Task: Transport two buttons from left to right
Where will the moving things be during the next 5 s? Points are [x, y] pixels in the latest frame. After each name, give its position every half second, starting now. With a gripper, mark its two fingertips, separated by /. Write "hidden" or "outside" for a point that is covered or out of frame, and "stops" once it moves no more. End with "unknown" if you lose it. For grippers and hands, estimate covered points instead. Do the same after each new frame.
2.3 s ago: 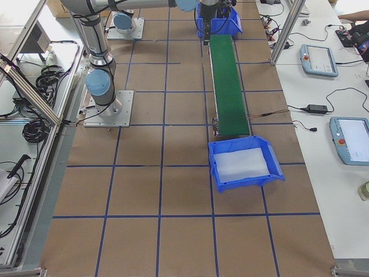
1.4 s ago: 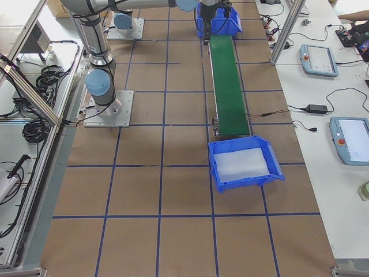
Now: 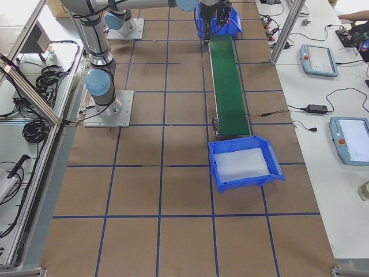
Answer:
red push button: [223, 22] [224, 29] [224, 35] [224, 42] [225, 43] [225, 45] [226, 46] [226, 47] [226, 49] [226, 50] [227, 52]

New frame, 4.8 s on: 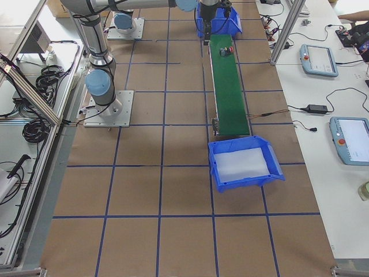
red push button: [227, 51] [227, 52] [227, 54] [227, 55] [227, 57] [228, 58] [228, 60] [228, 61] [228, 63] [229, 64] [229, 66]
yellow push button: hidden hidden hidden hidden hidden [223, 18] [222, 22] [222, 27] [222, 32] [223, 37] [223, 40]
right gripper: outside outside outside outside outside [225, 21]/[225, 17] [225, 24]/[225, 20] [224, 29]/[224, 25] [224, 33]/[224, 29] [225, 26]/[225, 22] [226, 20]/[226, 17]

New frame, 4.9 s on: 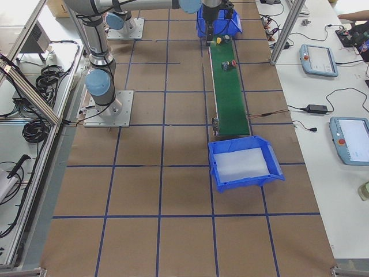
red push button: [229, 65] [229, 67] [229, 68] [229, 70] [231, 70] [232, 71] [233, 75] [233, 88] [234, 111] [234, 133] [235, 149]
yellow push button: [223, 40] hidden hidden hidden hidden hidden hidden hidden hidden hidden [225, 54]
left gripper: [209, 46]/[209, 43] [217, 56]/[217, 52] [224, 65]/[224, 61] [229, 72]/[228, 68] [231, 73]/[230, 69] [233, 73]/[232, 70] [234, 77]/[234, 74] [235, 90]/[234, 87] [236, 113]/[235, 109] [237, 136]/[236, 131] [239, 152]/[238, 148]

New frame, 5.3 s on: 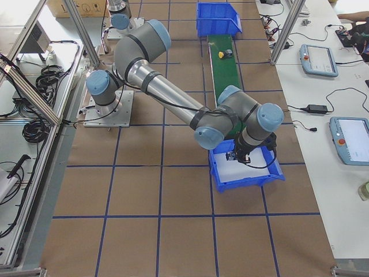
red push button: [235, 156] [233, 161] [230, 162] [228, 163] stops
yellow push button: [225, 54] [226, 56] [226, 57] [226, 59] [227, 60] hidden hidden hidden hidden hidden [228, 70]
left gripper: [240, 159]/[239, 154] [237, 163]/[236, 159] [235, 165]/[234, 160] [233, 167]/[232, 161] [232, 164]/[231, 157] [238, 141]/[234, 134] [243, 119]/[238, 110] [246, 99]/[240, 89] [242, 86]/[237, 78] [237, 74]/[234, 68] [234, 70]/[232, 64]

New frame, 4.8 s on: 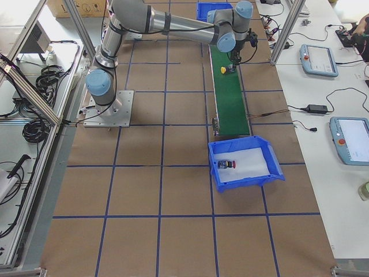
yellow push button: [228, 69] [228, 71] [228, 73] [231, 74] [232, 82] [232, 98] [232, 114] [237, 131] [243, 148] [247, 160] [247, 161]
left gripper: [235, 68]/[232, 62] [234, 72]/[231, 67] [233, 74]/[232, 70] [235, 75]/[234, 72] [237, 83]/[236, 80] [238, 99]/[236, 96] [238, 115]/[237, 111] [243, 132]/[241, 128] [248, 149]/[247, 145] [253, 162]/[251, 157] [253, 163]/[250, 158]

